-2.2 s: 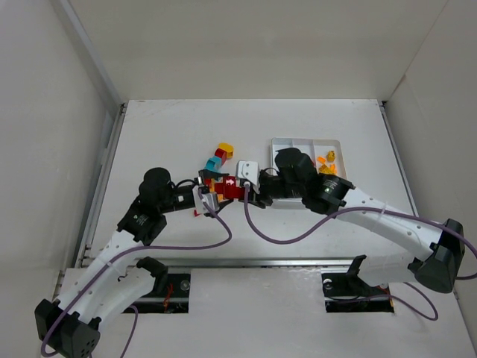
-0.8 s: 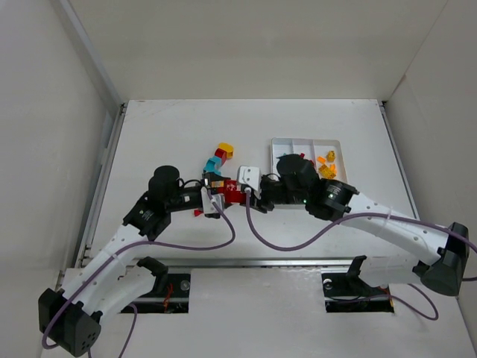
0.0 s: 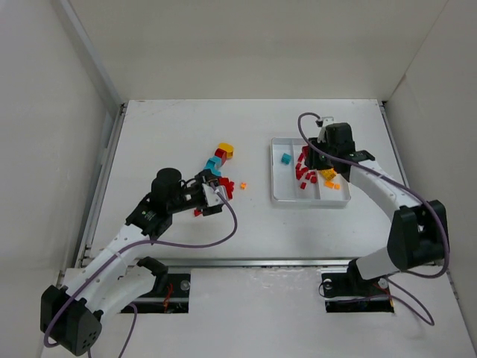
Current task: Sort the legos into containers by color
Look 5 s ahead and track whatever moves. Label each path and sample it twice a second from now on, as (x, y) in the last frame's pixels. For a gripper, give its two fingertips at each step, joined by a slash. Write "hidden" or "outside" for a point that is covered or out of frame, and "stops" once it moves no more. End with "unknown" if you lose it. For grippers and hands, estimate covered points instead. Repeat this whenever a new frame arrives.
small red lego piece: (306, 152) (298, 170) hidden hidden hidden hidden hidden (300, 172) (300, 175) (300, 175) hidden
large red lego assembly: (224, 187) (224, 186) (222, 178) (219, 171) (218, 169) (223, 173) (255, 174) (304, 168) (306, 171) (306, 170) hidden
red rectangular brick: hidden hidden hidden hidden hidden hidden (214, 209) (216, 228) (216, 228) (217, 226) (228, 208)
curved orange lego: hidden hidden hidden hidden hidden (224, 196) (225, 201) (232, 207) (232, 207) hidden hidden
robot's left gripper: (222, 179)/(228, 198) (223, 178)/(229, 198) (221, 168)/(229, 187) (219, 164)/(228, 182) (215, 158)/(228, 185) (218, 168)/(224, 181) (220, 176)/(221, 178) (215, 176)/(216, 178) (168, 173)/(187, 177) (129, 178)/(152, 171) (115, 179)/(139, 168)
robot's right gripper: (305, 162)/(313, 161) (292, 167)/(314, 164) (230, 166)/(247, 154) (217, 178)/(225, 172) (216, 176)/(222, 172) (222, 177)/(227, 173) (270, 153)/(277, 152) (297, 171)/(314, 172) (251, 178)/(271, 164) (205, 227)/(221, 210) (206, 233)/(221, 220)

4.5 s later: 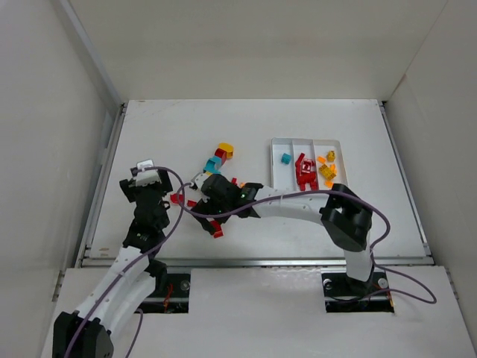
red rectangular brick: (216, 228) (227, 210) (237, 192) (266, 171) (300, 155) hidden hidden (297, 151) stops
robot's left gripper: (133, 178)/(156, 171) (115, 180)/(139, 168) (117, 178)/(141, 167) (126, 174)/(154, 167) (129, 176)/(158, 172) (131, 176)/(160, 172) (132, 176)/(162, 173) (133, 176)/(162, 173) (133, 176)/(163, 173) stops
robot's right gripper: (205, 226)/(221, 208) (204, 232)/(222, 218) (212, 228)/(219, 223) (277, 141)/(285, 140) (293, 151)/(308, 151) (253, 151)/(266, 142) (243, 183)/(251, 173) (241, 191)/(248, 181) (242, 187)/(243, 186) (297, 144)/(300, 143) (318, 149)/(325, 150)

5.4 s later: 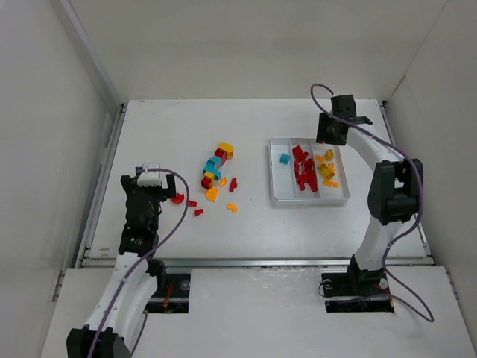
tiny orange lego: (323, 142) (319, 149) (317, 151) (317, 151) (317, 151) (317, 151) (317, 151) (317, 151) (317, 151) (317, 151) hidden
curved orange lego: (232, 207) (232, 207) (232, 207) (232, 207) hidden hidden (328, 157) (326, 159) (322, 162) stops
robot's left gripper: (138, 175)/(167, 175) (138, 174)/(168, 174) (137, 174)/(167, 174) (135, 174)/(165, 173) (133, 174)/(163, 172) (132, 174)/(162, 172) (134, 174)/(163, 173) (133, 176)/(162, 176) (138, 177)/(168, 180) (177, 131)/(201, 147) (211, 145)/(228, 158)
robot's right gripper: (319, 141)/(331, 142) (319, 146)/(330, 146) (288, 148)/(306, 144) (231, 213)/(243, 198) (227, 215)/(235, 203) (229, 209)/(231, 206) (294, 139)/(298, 139) (316, 159)/(329, 161) (308, 150)/(326, 150) (256, 124)/(276, 117) (249, 137)/(269, 132)

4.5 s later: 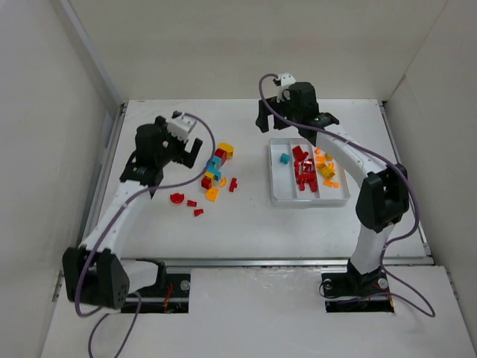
yellow rounded brick: (226, 150) (228, 150) (229, 151) (231, 151) (235, 144) (242, 145) (245, 148) (302, 137) (325, 153) (326, 157) (328, 157)
red rounded brick: (221, 155) (222, 156) (223, 156) (224, 157) hidden (234, 154) (235, 151) hidden (231, 159) (234, 163) (239, 165)
teal, yellow and red brick stack: (210, 175) (209, 175) (209, 174) (208, 174) (203, 164) (204, 165) (206, 167) (202, 175) (203, 177) (206, 181) (211, 182)
robot's left gripper: (173, 134)/(197, 150) (211, 143)/(229, 157) (214, 147)/(225, 155) (222, 153)/(227, 157) (224, 141)/(227, 148) (234, 152)/(236, 162) (233, 146)/(236, 155) (227, 152)/(231, 160) (227, 154)/(231, 162) (231, 159)/(234, 167) (238, 162)/(241, 170)
robot's right gripper: (257, 122)/(277, 115) (248, 136)/(269, 131) (252, 144)/(273, 139) (254, 147)/(274, 142) (263, 133)/(279, 122) (245, 147)/(248, 137) (241, 151)/(242, 150) (293, 137)/(299, 137) (325, 151)/(333, 151) (321, 151)/(338, 150) (284, 151)/(296, 139)

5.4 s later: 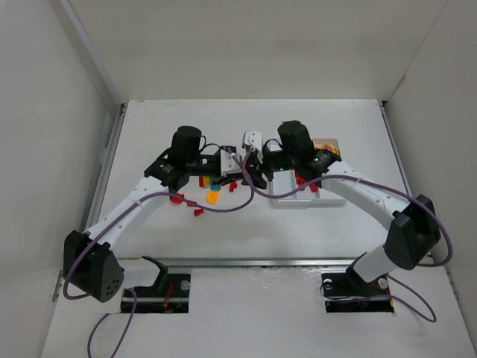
red rounded brick: (241, 164) (241, 163) (244, 163) (249, 158) (260, 148) (283, 148) (302, 153) (303, 150) hidden hidden hidden
teal rounded brick: hidden hidden (233, 167) (234, 161) (235, 164) (234, 169) (231, 171) (234, 170) (238, 171) (238, 174) (238, 175)
teal, yellow and red brick stack: (212, 179) (211, 177) (215, 176) (220, 173) (218, 176) (216, 180) (214, 183) (217, 181) (221, 181) stops
robot's left gripper: (246, 167)/(246, 176) (245, 165)/(244, 175) (247, 165)/(246, 175) (248, 155)/(246, 188) (240, 157)/(241, 167) (232, 172)/(234, 181) (231, 167)/(233, 176) (233, 166)/(235, 175) (241, 168)/(241, 178) stops
robot's right gripper: (240, 182)/(242, 165) (239, 179)/(240, 167) (242, 176)/(242, 165) (245, 170)/(247, 160) (246, 169)/(248, 159) (296, 140)/(303, 137) (298, 157)/(310, 156) (292, 157)/(311, 145) (250, 180)/(254, 164) (238, 187)/(239, 170) (238, 183)/(239, 173)

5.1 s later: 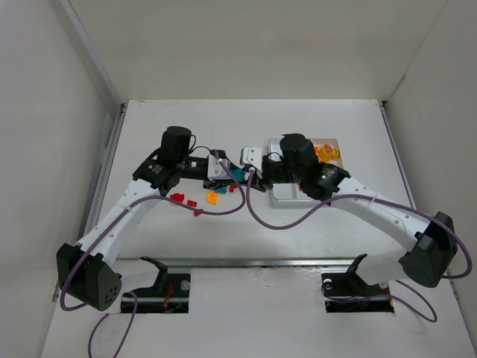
teal rounded brick: (238, 175) (238, 175) (240, 172) hidden (279, 170) hidden hidden hidden hidden hidden hidden
robot's left gripper: (241, 171)/(240, 181) (240, 161)/(239, 191) (236, 170)/(236, 180) (231, 171)/(232, 181) (233, 167)/(234, 177) (237, 167)/(238, 177) (239, 169)/(240, 179) (240, 171)/(240, 181) (240, 162)/(240, 194) (232, 164)/(232, 196) (231, 170)/(231, 191)
robot's right gripper: (238, 183)/(239, 173) (238, 183)/(239, 173) (239, 181)/(239, 171) (281, 152)/(286, 146) (280, 174)/(290, 169) (266, 178)/(275, 156) (246, 185)/(248, 165) (237, 182)/(238, 172) stops

